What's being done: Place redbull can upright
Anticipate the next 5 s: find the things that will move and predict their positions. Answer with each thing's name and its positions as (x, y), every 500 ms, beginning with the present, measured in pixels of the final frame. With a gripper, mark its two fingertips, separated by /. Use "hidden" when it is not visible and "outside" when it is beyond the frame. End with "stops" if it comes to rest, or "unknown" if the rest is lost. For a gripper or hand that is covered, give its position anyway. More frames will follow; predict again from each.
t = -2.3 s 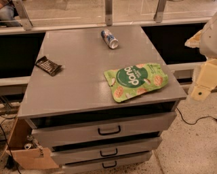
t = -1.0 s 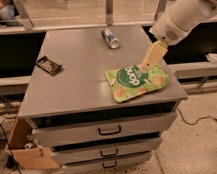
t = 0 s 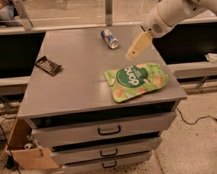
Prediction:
blue and silver Red Bull can: (110, 39) (110, 39) (110, 39) (110, 39) (110, 39) (110, 39) (110, 39) (110, 39) (111, 39) (113, 36) (116, 29)
robot gripper with yellow fingers: (128, 58)/(142, 24) (112, 47)/(132, 20) (100, 37)/(122, 16) (94, 33)/(118, 16) (92, 31)/(117, 18) (92, 33)/(118, 21) (92, 36)/(119, 25) (96, 40)/(121, 30) (104, 41)/(117, 35) (107, 38)/(115, 34) (110, 30)/(117, 26)

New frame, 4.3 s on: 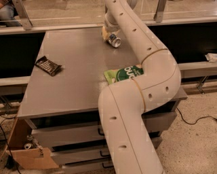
blue and silver Red Bull can: (112, 38) (115, 31) (125, 22) (136, 14) (143, 11) (153, 14) (163, 17) (168, 17) (165, 20) (163, 22) (159, 20)
robot gripper with yellow fingers: (105, 41)/(114, 36) (109, 32)/(116, 29) (119, 22)/(125, 19) (130, 13)/(136, 11) (136, 10)/(141, 8) (147, 13)/(151, 11) (157, 16)/(161, 13) (163, 15)/(167, 12) (162, 18)/(166, 15) (159, 20)/(164, 17) (155, 18)/(161, 15)

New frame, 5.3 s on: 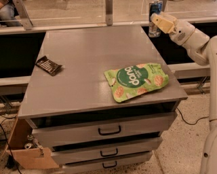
blue and silver Red Bull can: (155, 19) (154, 24) (155, 29) (155, 33) (155, 38) (154, 42) (154, 44) (155, 45) (158, 46) stops
robot gripper with yellow fingers: (152, 17)/(158, 14) (151, 24)/(158, 19) (152, 29)/(159, 24) (153, 33)/(160, 28) (153, 38)/(159, 33) (153, 42)/(158, 37) (153, 45)/(159, 39) (154, 46)/(160, 41) (158, 49)/(163, 40) (171, 55)/(172, 31) (188, 50)/(193, 23)

